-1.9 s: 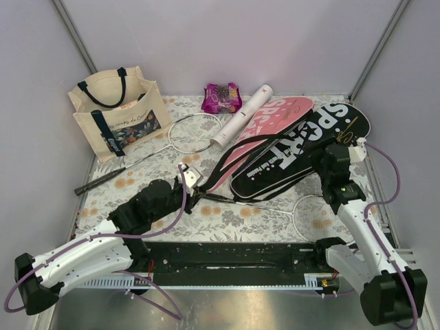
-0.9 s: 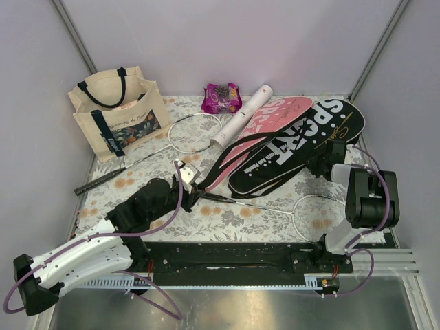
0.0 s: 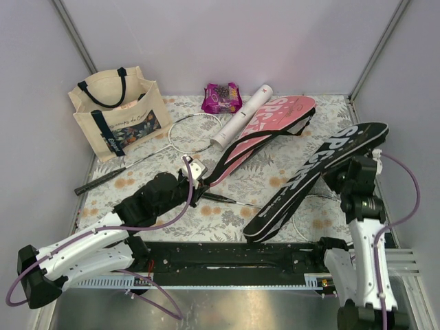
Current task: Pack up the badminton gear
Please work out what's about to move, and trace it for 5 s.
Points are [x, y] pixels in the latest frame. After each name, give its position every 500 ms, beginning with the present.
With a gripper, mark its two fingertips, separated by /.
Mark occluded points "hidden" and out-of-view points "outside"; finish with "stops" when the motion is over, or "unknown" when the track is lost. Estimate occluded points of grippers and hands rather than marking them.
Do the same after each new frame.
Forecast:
black racket cover: [318, 178] [310, 196] [310, 196] [310, 196] [310, 196] [309, 195] [308, 193] [306, 191] stops
pink racket cover: [264, 135] [264, 135] [265, 135] [267, 133] [286, 126] [286, 132] [286, 138] [287, 142] [293, 139] [297, 139] [297, 141]
white badminton racket: [283, 212] [283, 212] [283, 212] [283, 212] [283, 212] [282, 211] [281, 209] [280, 206] [277, 202] stops
robot's left gripper: [208, 184]/[209, 185] [209, 185]/[210, 186] [212, 186]/[212, 187] [214, 186]/[214, 187] [219, 179]/[220, 180] [214, 178]/[227, 197] [202, 164]/[222, 181] [192, 172]/[213, 182] [192, 189]/[210, 193] [190, 162]/[206, 162] [201, 164]/[212, 163]
robot's right gripper: [323, 171]/[323, 171] [313, 170]/[322, 185] [296, 129]/[302, 145] [282, 125]/[282, 126] [297, 112]/[297, 112] [305, 135]/[305, 135] [297, 135]/[297, 135] [301, 138]/[301, 138] [309, 128]/[309, 128] [308, 130]/[314, 145] [312, 169]/[320, 187]

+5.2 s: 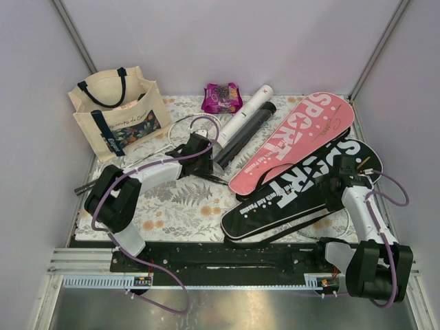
black racket cover: [304, 189] [306, 190] [314, 192] [322, 185] [324, 167] [309, 153] [277, 147] [271, 141] [268, 146] stops
robot's left gripper: [202, 169]/[211, 169] [202, 176]/[211, 176] [198, 186]/[207, 186] [210, 163]/[221, 168] [222, 156]/[232, 165] [222, 155]/[232, 165] [228, 167]/[240, 180] [238, 175]/[245, 183] [237, 173]/[243, 180] stops
robot's right gripper: [319, 186]/[326, 204] [322, 202]/[325, 209] [333, 197]/[333, 197] [340, 178]/[340, 178] [349, 150]/[349, 150] [310, 130]/[310, 130] [282, 124]/[282, 124] [280, 126]/[280, 126] [280, 128]/[280, 128] stops

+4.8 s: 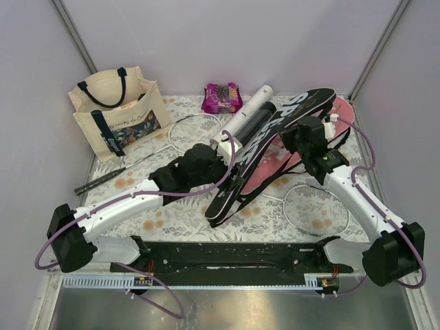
black racket cover: [268, 149] [267, 149] [265, 155] [258, 143] [258, 142] [258, 142] [258, 142] [257, 142] [257, 143] [256, 145] [258, 150]
white badminton racket: [275, 200] [275, 200] [275, 200] [275, 200] [275, 200] [275, 200] [275, 200] [276, 201] [286, 197] [303, 191] [298, 169]
robot's left gripper: [234, 170]/[243, 180] [239, 178]/[239, 178] [237, 173]/[237, 173] [233, 146]/[233, 146] [233, 145]/[233, 145] [233, 145]/[233, 145] [231, 146]/[231, 146] [231, 146]/[231, 146] [228, 146]/[228, 146] [228, 148]/[228, 148] [234, 161]/[234, 161]
robot's right gripper: [280, 130]/[280, 130] [278, 130]/[281, 135] [295, 151]/[300, 171] [291, 192]/[293, 204] [278, 201]/[279, 211] [278, 201]/[279, 211] [282, 196]/[282, 205] [280, 195]/[280, 204] [289, 207]/[289, 208] [314, 199]/[315, 201] [301, 167]/[302, 168]

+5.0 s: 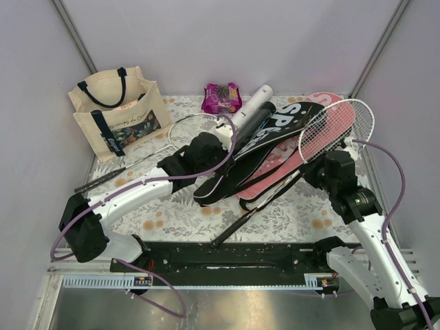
black racket cover: [258, 151] [267, 148] [274, 146] stops
white badminton racket: [298, 169] [278, 181] [266, 206] [267, 208] [267, 208] [266, 207] [263, 204] [262, 203] [263, 203] [264, 201] [275, 194]
robot's left gripper: [234, 162]/[234, 162] [241, 165]/[241, 165] [248, 158]/[248, 158] [250, 157]/[250, 157] [248, 157]/[248, 157] [247, 158]/[247, 158] [247, 158]/[247, 158] [244, 156]/[244, 156] stops
robot's right gripper: [300, 167]/[301, 168] [283, 175]/[284, 176] [270, 201]/[270, 201] [277, 198]/[279, 201] [283, 208]/[285, 213] [279, 204]/[281, 211] [274, 202]/[276, 209] [280, 199]/[282, 206] [275, 200]/[277, 208] [274, 203]/[274, 203] [292, 199]/[292, 199]

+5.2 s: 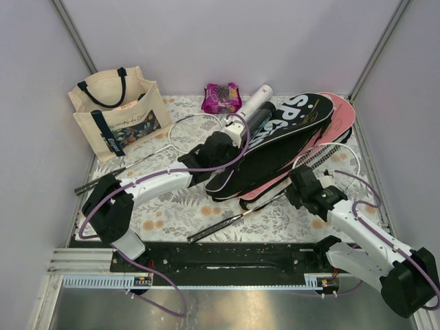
black racket cover: [272, 146] [270, 148] [270, 149] [268, 149] [269, 148] [270, 151] [269, 153] [271, 156] [272, 160] [271, 165] [268, 166]
white badminton racket: [280, 191] [255, 185] [250, 192] [252, 186] [252, 184] [266, 192] [270, 196] [273, 208] [271, 204] [266, 183] [265, 172]
robot's left gripper: [242, 157]/[242, 157] [243, 161]/[243, 161] [243, 162]/[243, 162] [242, 167]/[242, 167] [245, 171]/[245, 171] [249, 177]/[249, 177] [249, 181]/[249, 181] [253, 183]/[253, 183] [255, 194]/[255, 194] [252, 197]/[252, 197] [247, 197]/[247, 197]
robot's right gripper: [286, 192]/[286, 192] [261, 182]/[261, 182] [257, 190]/[257, 190] [259, 180]/[259, 180] [259, 176]/[259, 176] [272, 185]/[272, 185] [273, 186]/[273, 186] [278, 206]/[278, 206] [270, 188]/[270, 188] [274, 173]/[274, 173] [276, 159]/[276, 159]

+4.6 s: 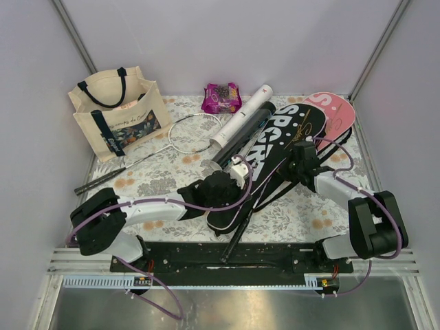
white badminton racket: [265, 180] [265, 171] hidden hidden hidden hidden hidden hidden hidden hidden hidden
robot's left gripper: [251, 197]/[251, 197] [247, 197]/[247, 197] [248, 196]/[248, 196] [249, 197]/[254, 200] [245, 185]/[254, 193] [178, 144]/[189, 151] [159, 142]/[167, 149] [162, 150]/[169, 156] [159, 143]/[165, 151] [159, 144]/[164, 151] [161, 152]/[164, 156]
robot's right gripper: [274, 171]/[274, 171] [276, 158]/[276, 158] [277, 151]/[277, 151] [277, 149]/[280, 155] [284, 165]/[290, 172] [280, 174]/[287, 179] stops

